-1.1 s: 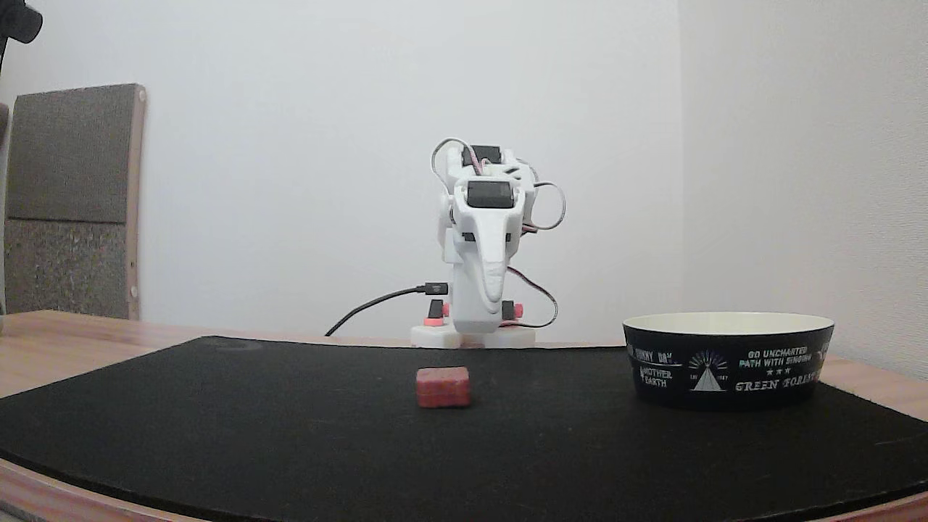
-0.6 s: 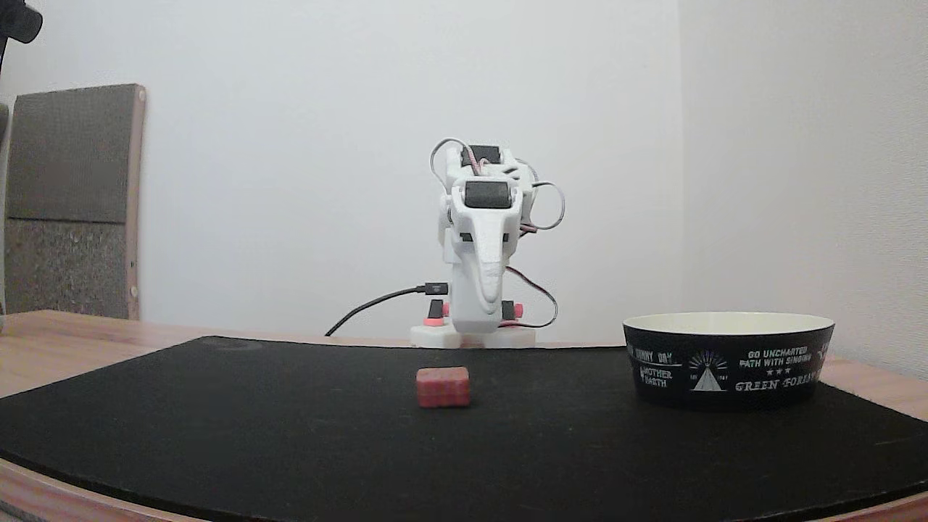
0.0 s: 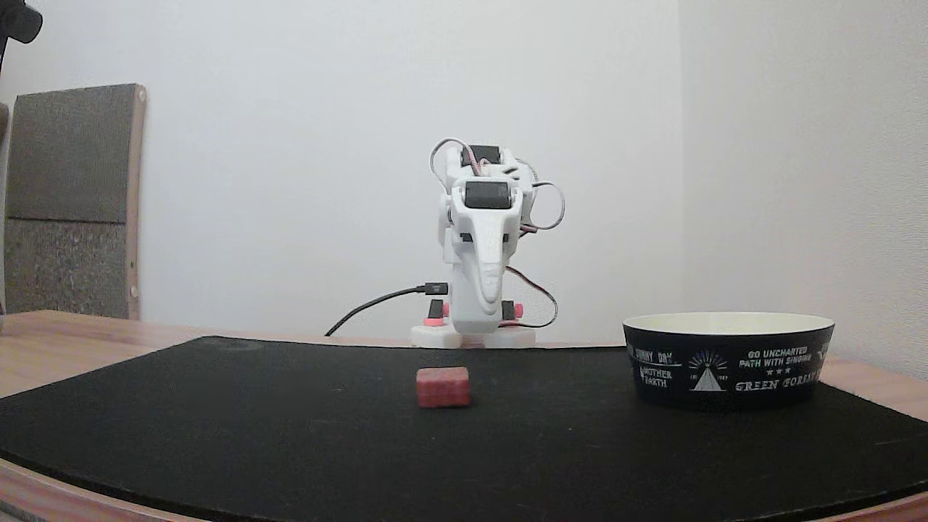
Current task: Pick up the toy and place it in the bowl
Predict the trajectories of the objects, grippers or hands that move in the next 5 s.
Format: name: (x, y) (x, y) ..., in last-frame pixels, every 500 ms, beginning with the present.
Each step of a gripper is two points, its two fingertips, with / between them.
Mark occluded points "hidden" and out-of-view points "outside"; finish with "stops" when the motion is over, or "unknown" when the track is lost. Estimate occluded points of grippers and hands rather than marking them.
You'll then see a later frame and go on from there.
small red toy block: (444, 387) (444, 387) (444, 387) (444, 387) (444, 387) (493, 367) (575, 334) (657, 300) hidden hidden hidden
white robot gripper: (492, 300)/(490, 310) (491, 271)/(489, 310) (491, 227)/(487, 300) (478, 269)/(476, 309) (445, 368)/(452, 370) (489, 383)/(488, 377) (584, 341)/(564, 349) (678, 299)/(641, 320) (665, 212)/(631, 249) (598, 163)/(579, 207) (559, 220)/(547, 252)

